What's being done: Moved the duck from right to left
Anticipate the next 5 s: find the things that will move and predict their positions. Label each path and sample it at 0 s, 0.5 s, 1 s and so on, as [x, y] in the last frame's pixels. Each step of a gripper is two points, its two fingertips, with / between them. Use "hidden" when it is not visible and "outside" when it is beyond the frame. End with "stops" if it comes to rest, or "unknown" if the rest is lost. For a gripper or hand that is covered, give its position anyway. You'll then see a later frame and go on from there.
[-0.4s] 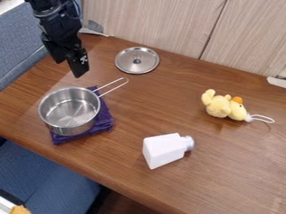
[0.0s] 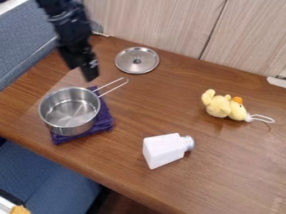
yellow plush duck: [226, 107] [226, 107] [226, 107] [226, 107] [228, 105] [230, 105] [227, 99] [222, 91] [179, 82] [132, 82] [109, 118]
black robot gripper: [92, 79]/[73, 67] [135, 91]/[118, 77] [177, 103]/[163, 86] [212, 112]/[201, 94] [219, 117]/[210, 96] [221, 117]/[215, 103] [216, 108]/[211, 97] [211, 98]/[207, 89] [167, 89]/[161, 82] [120, 89]/[111, 83] [97, 125]/[88, 118]

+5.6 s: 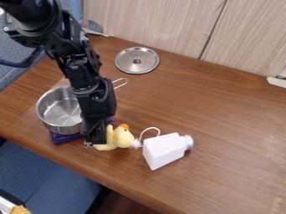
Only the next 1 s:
black robot gripper: [98, 144]/[91, 135] [101, 147]/[93, 135] [106, 143]/[96, 126]

